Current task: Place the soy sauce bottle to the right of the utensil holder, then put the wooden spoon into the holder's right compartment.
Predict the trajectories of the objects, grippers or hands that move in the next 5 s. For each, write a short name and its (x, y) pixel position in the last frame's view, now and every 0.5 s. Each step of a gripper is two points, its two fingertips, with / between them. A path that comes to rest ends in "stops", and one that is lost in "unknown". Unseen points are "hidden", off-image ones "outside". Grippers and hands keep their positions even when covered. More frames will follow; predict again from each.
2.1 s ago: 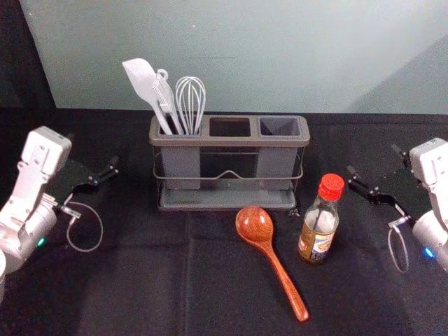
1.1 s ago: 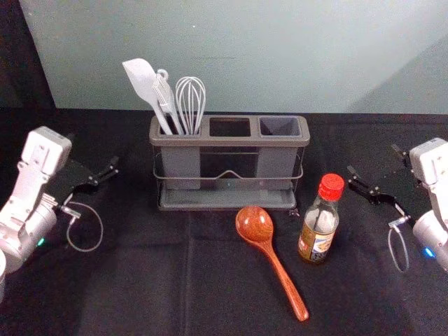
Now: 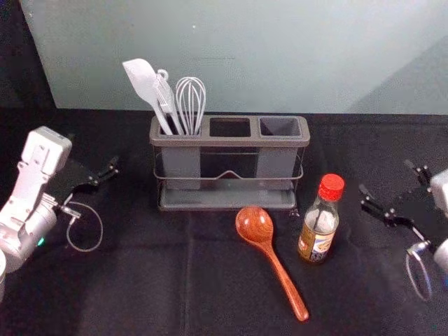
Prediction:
soy sauce bottle with red cap: (320, 221) (320, 221) (320, 221) (320, 221) (320, 221) (329, 215) (353, 200) (344, 181) (335, 162) (324, 158) (318, 157)
robot's right gripper: (360, 188)/(402, 164) (370, 217)/(411, 186) (350, 231)/(387, 197) (314, 210)/(350, 179) (304, 199)/(338, 173) (311, 193)/(330, 178) (343, 172)/(359, 161) (365, 145)/(381, 135) (331, 130)/(346, 122) (320, 124)/(335, 117) (314, 125)/(332, 116)

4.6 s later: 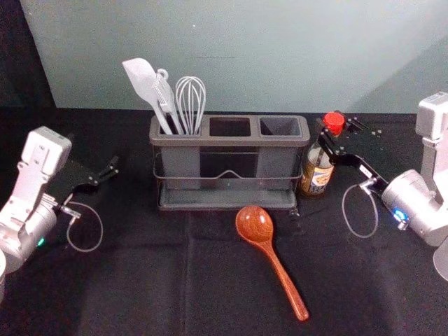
robot's right gripper: (318, 124)/(333, 118) (316, 119)/(339, 109) (335, 96)/(378, 75) (306, 141)/(346, 112) (259, 220)/(293, 185) (263, 213)/(297, 179) (259, 223)/(293, 189) (261, 257)/(296, 226) (254, 255)/(292, 230) (243, 239)/(282, 219) (235, 230)/(275, 215)

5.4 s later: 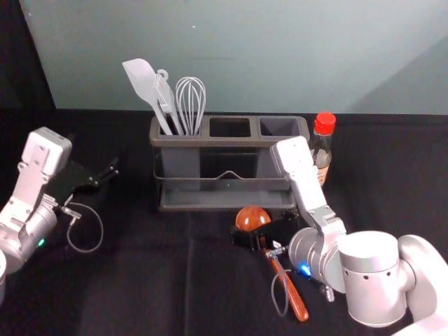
wooden spoon: (270, 256) (270, 256) (277, 259) (284, 262) (291, 255) (296, 213) (330, 163) (351, 145) (333, 125) (299, 80) (279, 48)
robot's right gripper: (233, 233)/(272, 217) (231, 234)/(270, 218) (235, 233)/(268, 219) (239, 235)/(271, 217) (245, 247)/(272, 218) (251, 201)/(279, 167) (289, 140)/(329, 111) (325, 112)/(370, 90) (301, 100)/(343, 77) (264, 47)/(303, 27) (241, 19)/(279, 2)

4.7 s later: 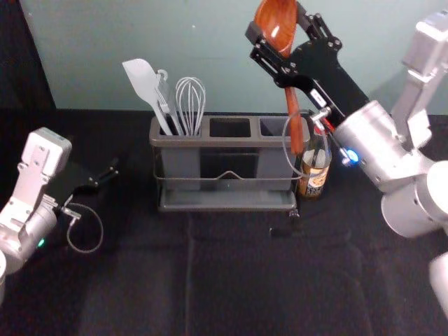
wooden spoon: (285, 60) (274, 41) (270, 48) (269, 63) (270, 98) (269, 128) stops
robot's right gripper: (249, 29)/(288, 10) (243, 12)/outside (239, 12)/(274, 1) (238, 30)/(272, 19) (243, 54)/(277, 42) (245, 57)/(285, 44) (255, 47)/(297, 32) (318, 33)/(365, 19) (385, 39)/(434, 30) (370, 112)/(415, 106) (360, 156)/(404, 145)

